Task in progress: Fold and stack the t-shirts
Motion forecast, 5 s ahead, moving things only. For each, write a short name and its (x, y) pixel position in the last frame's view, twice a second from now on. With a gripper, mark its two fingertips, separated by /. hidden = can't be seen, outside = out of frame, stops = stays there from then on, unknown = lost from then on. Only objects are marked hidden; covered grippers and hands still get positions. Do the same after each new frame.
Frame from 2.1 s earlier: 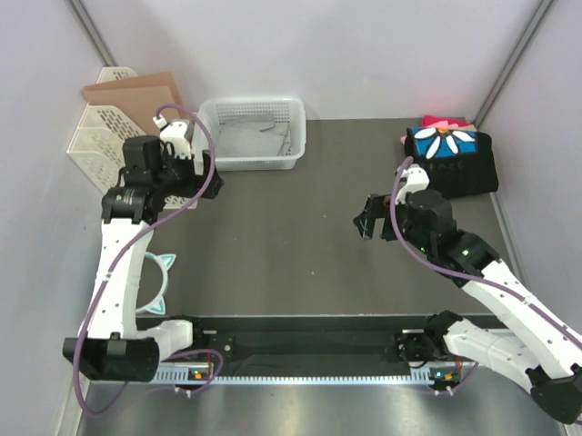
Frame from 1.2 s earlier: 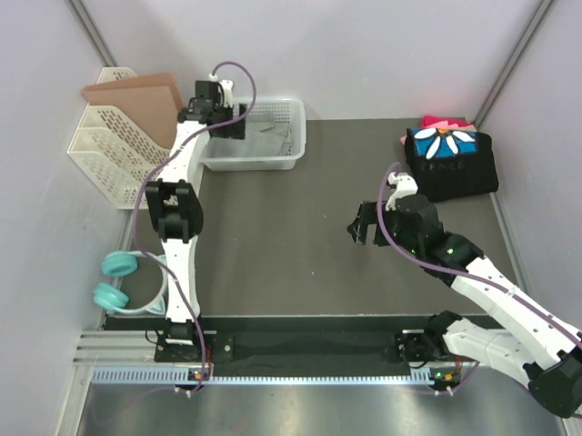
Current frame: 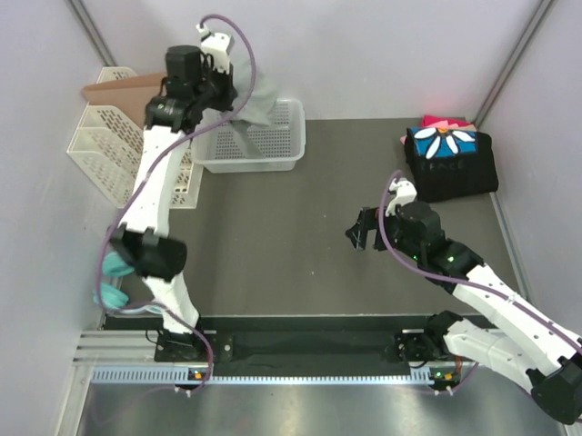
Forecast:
grey t-shirt: (247, 104) (287, 199) (276, 255) (277, 253) (277, 253) (276, 252) (275, 249) (267, 224) (258, 183) (269, 176) (298, 182)
robot's left gripper: (237, 94)/(237, 94) (279, 199)/(279, 199) (290, 225)/(304, 240) (242, 231)/(262, 244) (239, 222)/(258, 231) (243, 224)/(260, 231) (259, 223)/(259, 223) (247, 128)/(247, 128) (248, 150)/(248, 150) (249, 81)/(249, 81) (357, 119)/(357, 119)
robot's right gripper: (347, 231)/(377, 225) (370, 221)/(402, 220) (360, 229)/(390, 226) (326, 265)/(351, 253) (323, 266)/(347, 253) (322, 268)/(346, 256) (324, 267)/(345, 256) (329, 262)/(349, 252) (339, 255)/(360, 246) (349, 247)/(372, 241) (372, 225)/(396, 225)

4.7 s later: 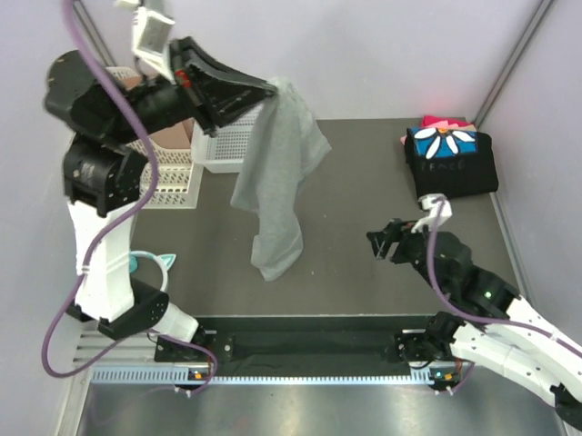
grey t-shirt: (278, 173) (317, 191) (317, 209) (203, 227) (201, 230) (219, 231) (217, 229) (239, 212) (283, 197) (313, 227) (310, 224)
robot's left gripper: (277, 87)/(277, 87) (389, 138)/(389, 138) (307, 101)/(307, 101) (161, 122)/(161, 122) (195, 131)/(195, 131) (191, 130)/(191, 130) (189, 129)/(189, 129) (179, 124)/(179, 124) (191, 123)/(191, 123) (213, 175)/(213, 175) (216, 168)/(216, 168)
robot's right gripper: (369, 231)/(393, 229) (368, 226)/(393, 226) (364, 226)/(388, 226) (335, 242)/(363, 239) (286, 284)/(308, 272) (261, 292)/(280, 280) (251, 285)/(264, 278) (287, 254)/(287, 254) (396, 183)/(396, 183) (429, 197)/(429, 198) (425, 196)/(425, 196)

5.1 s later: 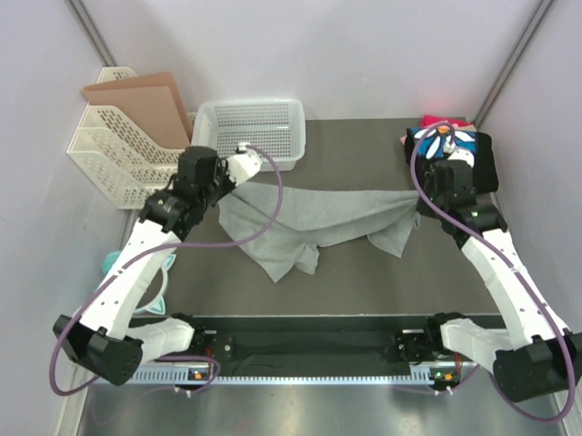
grey t-shirt: (309, 223) (310, 228) (311, 233) (311, 233) (311, 233) (311, 233) (318, 227) (321, 230) (291, 256) (308, 278) (315, 282)
robot's left gripper: (217, 178)/(217, 178) (203, 167)/(221, 183) (252, 197)/(269, 229) (257, 259)/(267, 287) (268, 265)/(278, 289) (273, 266)/(281, 282) (269, 237)/(269, 237) (210, 192)/(210, 192) (117, 189)/(117, 189) (195, 219)/(195, 219) (214, 184)/(214, 184)
robot's right gripper: (423, 201)/(423, 201) (417, 210)/(417, 210) (410, 209)/(410, 209) (404, 212)/(404, 212) (404, 213)/(404, 213) (404, 213)/(404, 213) (404, 214)/(405, 215) (422, 210)/(422, 210) (456, 240)/(456, 240) (416, 242)/(417, 242) (384, 222)/(395, 225)

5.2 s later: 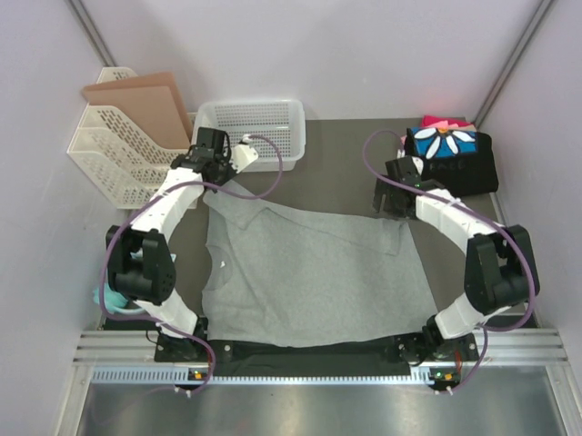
robot's left gripper: (215, 180)/(215, 180) (215, 188)/(215, 188) (214, 186)/(214, 186) (215, 185)/(217, 188) (207, 174)/(223, 193) (225, 218)/(235, 236) (214, 205)/(226, 221) (201, 204)/(214, 217) (207, 203)/(219, 214) (211, 204)/(219, 211) (218, 209)/(218, 209)
robot's right gripper: (379, 209)/(406, 214) (390, 221)/(411, 226) (386, 243)/(401, 247) (391, 244)/(392, 244) stops

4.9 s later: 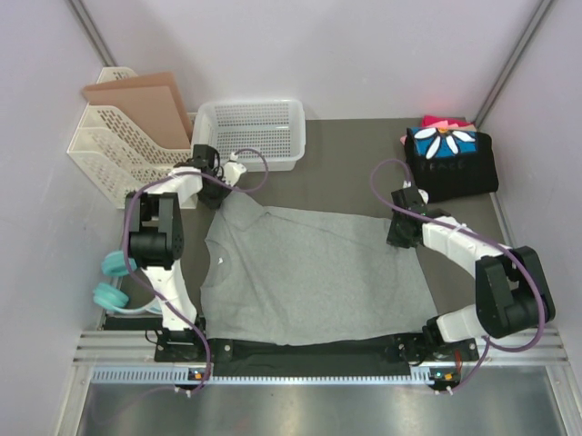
grey t-shirt: (310, 274) (310, 273) (308, 273) (309, 250) (308, 241) (306, 290) (317, 301) (300, 262) (298, 248) (300, 255) (302, 262)
robot's left gripper: (218, 209)/(218, 209) (207, 203)/(207, 203) (202, 184)/(202, 184) (185, 158)/(185, 158) (117, 180)/(117, 180) (51, 218)/(51, 218) (170, 186)/(170, 186) (202, 157)/(202, 157) (231, 123)/(231, 123) (209, 151)/(209, 151) (211, 155)/(230, 176)
robot's right gripper: (394, 242)/(394, 242) (395, 240)/(396, 240) (401, 232)/(401, 232) (418, 194)/(418, 194) (510, 199)/(510, 199) (546, 254)/(547, 254) (431, 211)/(431, 211) (412, 212)/(412, 212) (410, 196)/(410, 196) (413, 190)/(414, 190) (411, 192)/(411, 192)

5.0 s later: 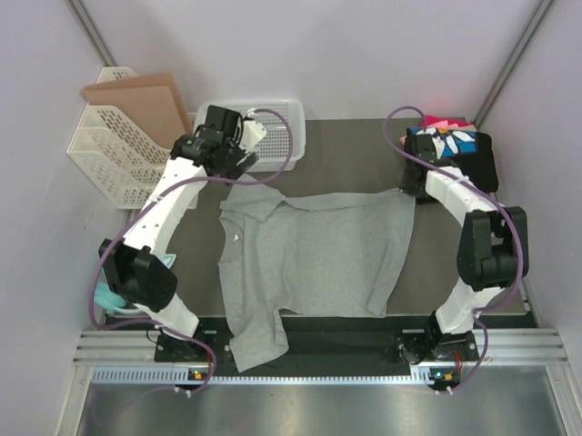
grey t-shirt: (302, 262) (302, 262) (302, 262) (302, 262) (301, 262) (289, 263) stops
robot's left gripper: (210, 154)/(230, 174) (214, 239)/(224, 260) (225, 235)/(233, 253) (229, 235)/(237, 252) (226, 239)/(233, 256) (188, 231)/(197, 247) (188, 226)/(197, 242) (191, 222)/(201, 239) (194, 207)/(206, 222) (208, 210)/(219, 226) (216, 210)/(226, 226)
robot's right gripper: (411, 192)/(411, 192) (405, 181)/(428, 188) (377, 232)/(394, 234) (364, 260)/(379, 263) (356, 282)/(372, 284) (362, 288)/(378, 290) (366, 290)/(380, 292) (382, 270)/(400, 273) (397, 214)/(412, 219) (392, 208)/(404, 212) (402, 204)/(413, 209)

